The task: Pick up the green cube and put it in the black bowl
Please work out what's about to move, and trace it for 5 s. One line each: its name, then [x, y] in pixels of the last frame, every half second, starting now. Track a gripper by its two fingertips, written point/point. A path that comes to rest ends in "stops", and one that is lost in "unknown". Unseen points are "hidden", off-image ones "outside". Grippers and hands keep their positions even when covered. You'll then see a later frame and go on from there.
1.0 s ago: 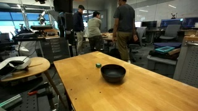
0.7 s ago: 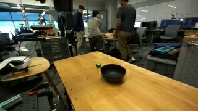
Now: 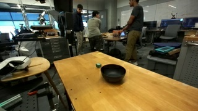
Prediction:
gripper: [68, 39]/[63, 37] [68, 39]/[63, 37] [69, 40]/[63, 38] [75, 45]/[69, 44] [82, 51]/[77, 49] [90, 55]/[85, 53] [94, 58]/[90, 56] [98, 62]/[94, 60] [102, 63]/[98, 61] [101, 65]/[97, 63] [99, 66]/[97, 65]

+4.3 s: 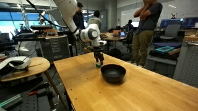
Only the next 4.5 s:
green cube: [98, 65] [100, 65] [101, 64] [103, 63] [110, 61] [115, 63] [117, 68] [115, 71] [114, 74] [113, 75]
gripper: [102, 65]/[98, 62] [99, 67]/[97, 65] [100, 66]/[98, 65] [104, 64]/[102, 62] [110, 62]/[108, 61] [116, 64]/[114, 63] [117, 69]/[115, 67] [114, 73]/[113, 71] [116, 73]/[113, 68] [119, 67]/[116, 62]

